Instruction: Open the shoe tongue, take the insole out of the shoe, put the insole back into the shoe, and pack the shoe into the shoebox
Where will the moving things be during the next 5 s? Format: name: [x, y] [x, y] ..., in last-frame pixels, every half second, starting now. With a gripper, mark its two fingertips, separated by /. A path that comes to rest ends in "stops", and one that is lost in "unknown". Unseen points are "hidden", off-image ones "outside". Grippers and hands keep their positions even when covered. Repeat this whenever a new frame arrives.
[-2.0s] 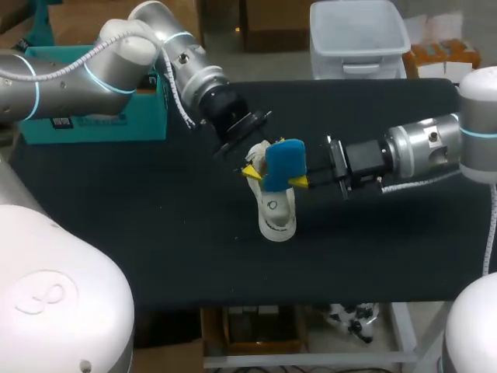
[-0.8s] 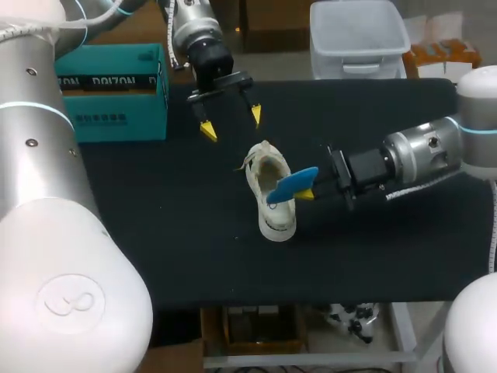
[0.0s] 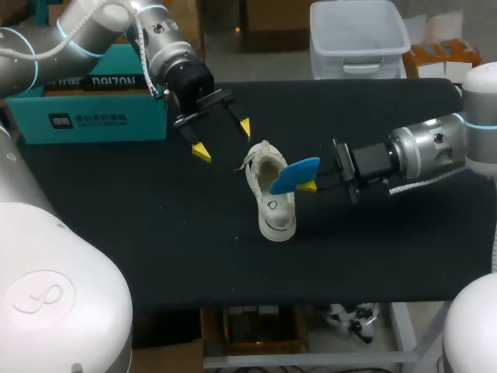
blue and white insole: [294, 176] [293, 175] [293, 176] [285, 176] [276, 176] [278, 172] [283, 171] [282, 186] [281, 200] [280, 203] [279, 205]
left gripper: [210, 162]/[249, 138] [218, 171]/[249, 141] [234, 193]/[259, 155] [252, 190]/[263, 164] [269, 188]/[268, 173] [271, 187]/[269, 178] [273, 187]/[271, 179] [265, 197]/[269, 170] [258, 205]/[267, 164] [257, 206]/[268, 168] [257, 206]/[269, 174]
right gripper: [297, 186]/[296, 182] [294, 185]/[294, 180] [294, 189]/[294, 184] [286, 189]/[286, 185] [279, 190]/[279, 185] [280, 190]/[280, 185] [280, 194]/[280, 190] [281, 196]/[281, 191] [282, 197]/[281, 192] stops

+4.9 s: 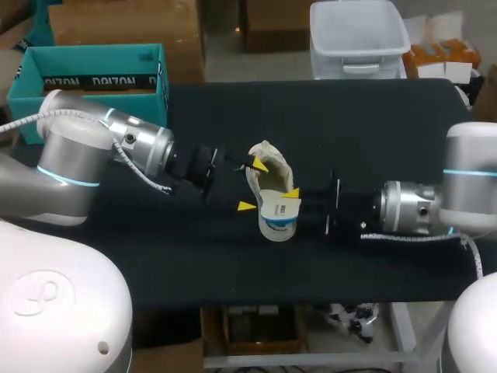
left gripper: [256, 207]/[269, 172] [260, 204]/[269, 183] [263, 202]/[269, 189] [264, 200]/[269, 189] [266, 198]/[269, 190] [266, 200]/[271, 190] [265, 203]/[273, 190] [264, 206]/[275, 190] [267, 207]/[275, 195] [271, 207]/[274, 200] [271, 205]/[275, 196]

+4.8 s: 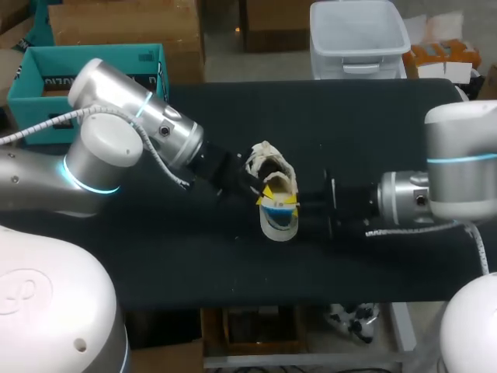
left gripper: [271, 206]/[273, 199] [272, 203]/[277, 193] [272, 201]/[279, 192] [273, 203]/[278, 197] [274, 202]/[278, 197] [273, 202]/[278, 195] [273, 203]/[278, 196] [274, 203]/[279, 195] [273, 204]/[280, 192] [273, 207]/[283, 190] [276, 204]/[280, 195]

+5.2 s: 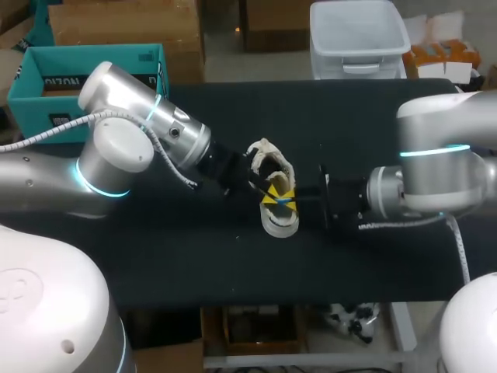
left gripper: [277, 203]/[280, 197] [266, 207]/[278, 186] [252, 189]/[268, 155] [244, 185]/[252, 152] [235, 180]/[237, 150] [229, 177]/[224, 148] [229, 177]/[224, 148] [229, 177]/[224, 148] [232, 178]/[226, 150] [238, 181]/[229, 155] [244, 184]/[232, 160]
right gripper: [283, 204]/[280, 197] [281, 207]/[279, 200] [283, 214]/[278, 204] [279, 213]/[275, 205] [276, 211]/[272, 206] [273, 210]/[270, 207] [273, 214]/[270, 211] [273, 218]/[270, 214] [279, 219]/[273, 211] [295, 215]/[281, 200] [311, 212]/[289, 188]

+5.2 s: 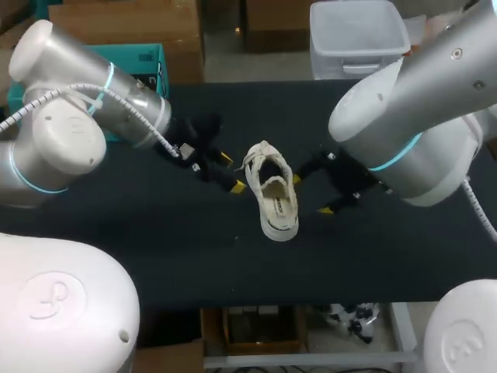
white and black canvas shoe: [273, 190] [273, 190] [273, 190] [273, 190] [273, 190] [273, 190] [270, 189] [267, 187] [262, 181] [254, 169] [249, 159]
blue and white insole: [276, 199] [276, 199] [276, 199] [276, 199] [276, 199] [276, 199] [272, 197] [267, 195] [260, 190] [249, 180] [240, 171]
left gripper: [246, 186]/[233, 162] [245, 186]/[221, 166] [255, 186]/[221, 183] [263, 185]/[223, 185] [271, 193]/[227, 191] [273, 193]/[243, 192] [268, 189]/[247, 187] [262, 184]/[251, 183] [257, 177]/[252, 175] [253, 164]/[248, 162] [249, 156]/[245, 154]
right gripper: [318, 211]/[292, 183] [342, 200]/[307, 183] [346, 196]/[312, 186] [356, 190]/[322, 192] [365, 185]/[334, 196] [373, 182]/[344, 199] [375, 179]/[351, 201] [376, 176]/[358, 203] [378, 171]/[368, 201] [378, 162]/[381, 196] [377, 154]/[389, 187]

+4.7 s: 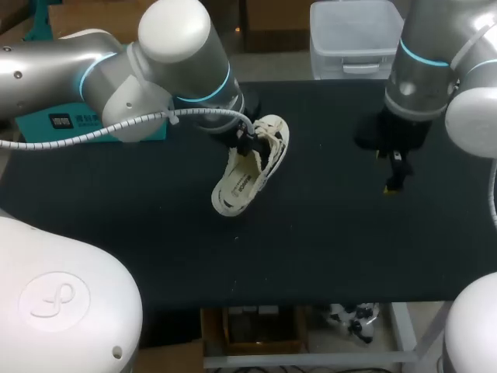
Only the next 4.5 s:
white and black canvas shoe: [251, 165] [247, 156] [234, 135] [199, 93] [160, 58] [126, 39] [103, 58] [97, 78] [100, 88] [103, 90]
blue and white insole: [245, 176] [237, 167] [218, 147] [177, 105] [134, 70] [99, 53] [77, 71] [72, 87] hidden hidden
left gripper: [252, 159]/[247, 157] [248, 154]/[243, 152] [231, 137]/[227, 133] [189, 95]/[185, 91] [144, 58]/[141, 54] [109, 36]/[106, 32] [86, 54]/[83, 50] [82, 76]/[79, 71] [96, 84]/[78, 76] [116, 80]/[80, 61]
right gripper: [378, 159]/[386, 194] [376, 151]/[390, 183] [375, 147]/[393, 178] stops

